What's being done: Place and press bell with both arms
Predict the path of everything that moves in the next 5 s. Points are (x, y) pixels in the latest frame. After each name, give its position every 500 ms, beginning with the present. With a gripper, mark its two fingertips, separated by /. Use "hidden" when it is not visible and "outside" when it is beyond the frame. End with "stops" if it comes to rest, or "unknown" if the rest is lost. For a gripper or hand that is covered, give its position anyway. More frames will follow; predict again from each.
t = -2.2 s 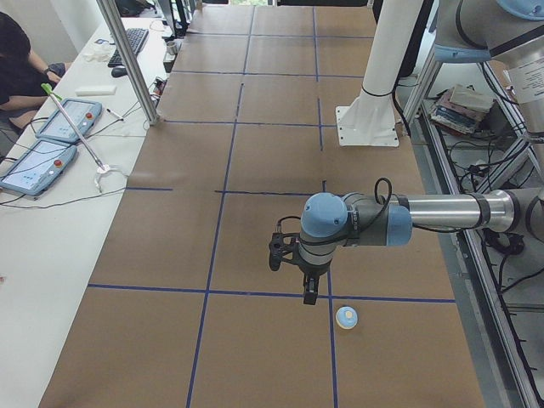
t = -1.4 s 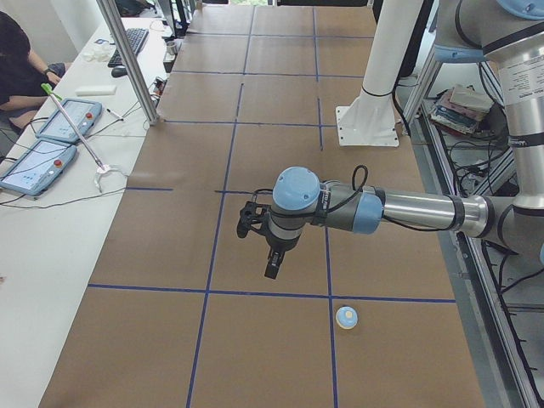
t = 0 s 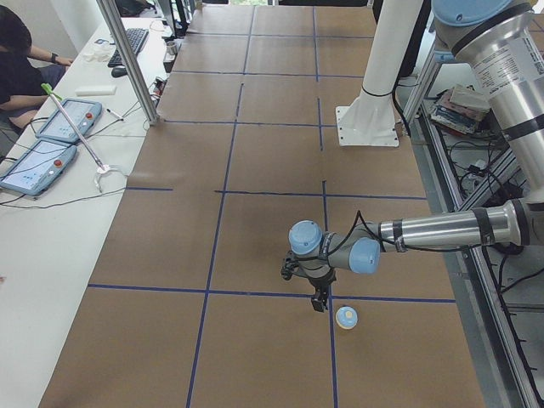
robot's left gripper: (325, 308)/(333, 281) (338, 314)/(345, 288) (341, 320)/(349, 295) (341, 326)/(348, 300) (337, 330)/(345, 305) (339, 327)/(346, 302) (341, 327)/(348, 303) (343, 330)/(350, 305) (345, 333)/(353, 307) stops

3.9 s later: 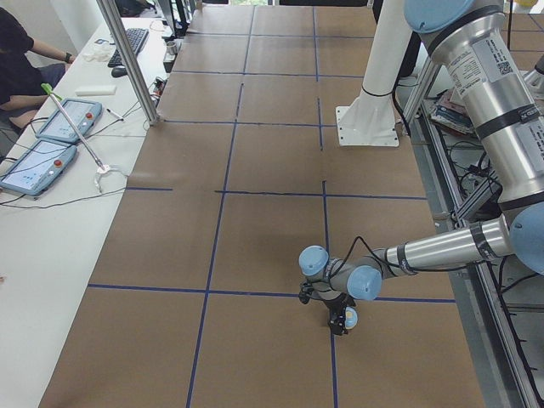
small blue bell: (347, 317) (346, 317) (346, 317) (330, 297) (308, 268) (285, 237) (272, 197) (261, 162) (255, 138) (248, 116) (246, 118)
robot's left gripper: (345, 332)/(352, 307) (346, 333)/(354, 308) (348, 331)/(353, 312) (341, 315)/(347, 298) (316, 286)/(322, 269) (285, 249)/(290, 233) (263, 207)/(267, 193) (269, 163)/(271, 151) (267, 135)/(267, 125) (254, 124)/(252, 115) (249, 125)/(248, 116)

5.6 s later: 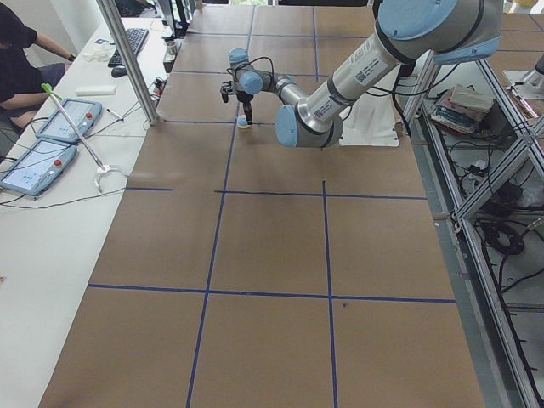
robot's left gripper: (250, 125)/(249, 115) (250, 121)/(248, 108) (249, 117)/(248, 104) (251, 137)/(254, 122) (244, 165)/(251, 149) (243, 201)/(253, 181) (251, 242)/(261, 219) (255, 266)/(261, 237) stops
robot's right gripper: (281, 6)/outside (281, 6)/outside (280, 7)/(278, 0) (278, 8)/(275, 1) (271, 10)/(268, 3) (263, 15)/(258, 9) (253, 36)/(250, 31) (250, 62)/(249, 54) (239, 92)/(240, 83) (235, 109)/(236, 102) (239, 113)/(239, 113)

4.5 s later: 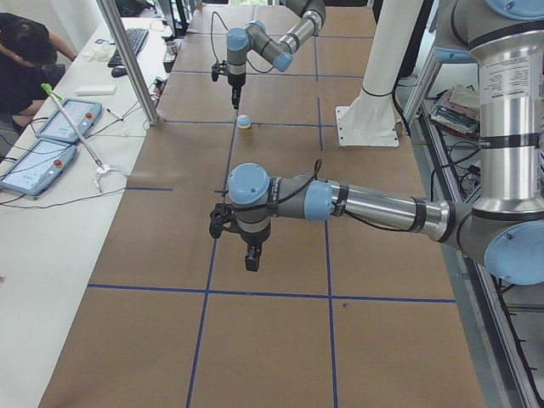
robot's left gripper: (255, 266)/(261, 238) (255, 268)/(261, 239) (255, 269)/(260, 240) (255, 269)/(260, 240) (255, 269)/(261, 240) (256, 270)/(261, 242) (260, 278)/(264, 249) (260, 280)/(264, 251) (262, 282)/(266, 252) (265, 283)/(269, 254) (270, 287)/(273, 257)
robot's right gripper: (235, 109)/(236, 102) (239, 113)/(239, 113) (240, 116)/(240, 116) (241, 117)/(241, 117) (242, 117)/(242, 117) (238, 110)/(238, 110) (229, 91)/(229, 91) (231, 64)/(230, 63) (239, 42)/(237, 35) (256, 18)/(254, 11) (272, 10)/(271, 3)

